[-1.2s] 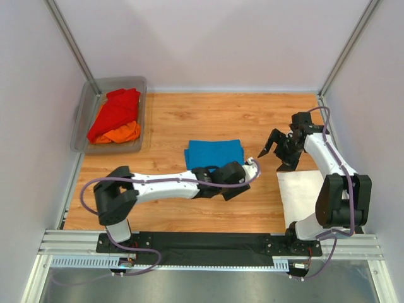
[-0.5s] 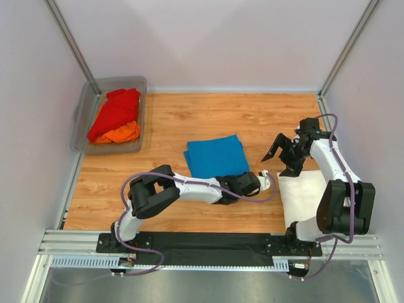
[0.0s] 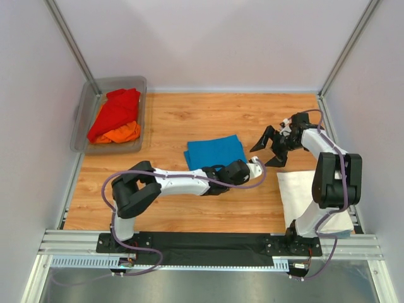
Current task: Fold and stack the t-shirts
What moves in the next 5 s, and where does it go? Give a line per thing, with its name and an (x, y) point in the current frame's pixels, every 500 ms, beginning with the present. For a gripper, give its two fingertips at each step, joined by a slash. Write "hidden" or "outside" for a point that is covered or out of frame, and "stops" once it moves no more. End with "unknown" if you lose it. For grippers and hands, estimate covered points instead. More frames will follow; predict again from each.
blue t-shirt: (217, 158) (217, 158) (217, 158) (214, 158) (210, 159) (211, 163) (212, 167) (237, 167) (270, 164) (295, 159) (302, 159)
robot's left gripper: (231, 174)/(231, 174) (233, 168)/(241, 183) (240, 171)/(245, 183) (241, 172)/(241, 172) (234, 159)/(234, 159) (229, 161)/(229, 161) (225, 166)/(229, 172) (195, 168)/(205, 178) (193, 185)/(200, 195) (193, 188)/(200, 199) (194, 190)/(201, 201)
robot's right gripper: (251, 151)/(264, 165) (253, 149)/(265, 163) (263, 150)/(274, 165) (258, 155)/(270, 170) (238, 144)/(249, 157) (223, 150)/(235, 163) (224, 153)/(225, 153) (253, 151)/(253, 152) (295, 147)/(296, 148) (316, 145)/(317, 146) (325, 146)/(325, 146)

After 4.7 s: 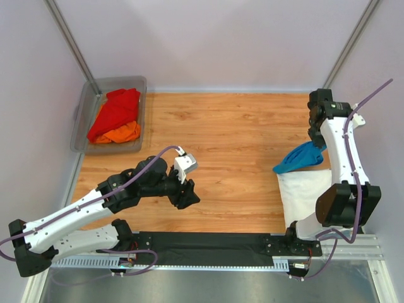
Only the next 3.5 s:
blue t-shirt: (300, 158) (305, 161) (306, 167) (305, 179) (308, 189) (311, 196) stops
robot's left gripper: (193, 189)/(200, 200) (195, 191)/(201, 202) (194, 194)/(200, 204) (192, 196)/(198, 207) (189, 198)/(194, 209) (187, 197)/(193, 206) (177, 206)/(187, 209) (183, 207)/(188, 205)
robot's right gripper: (320, 146)/(321, 146) (327, 144)/(328, 145) (329, 157)/(329, 157) (329, 183)/(329, 183) (335, 190)/(344, 213) (288, 156)/(307, 174) (228, 197)/(249, 203) (234, 198)/(243, 205)

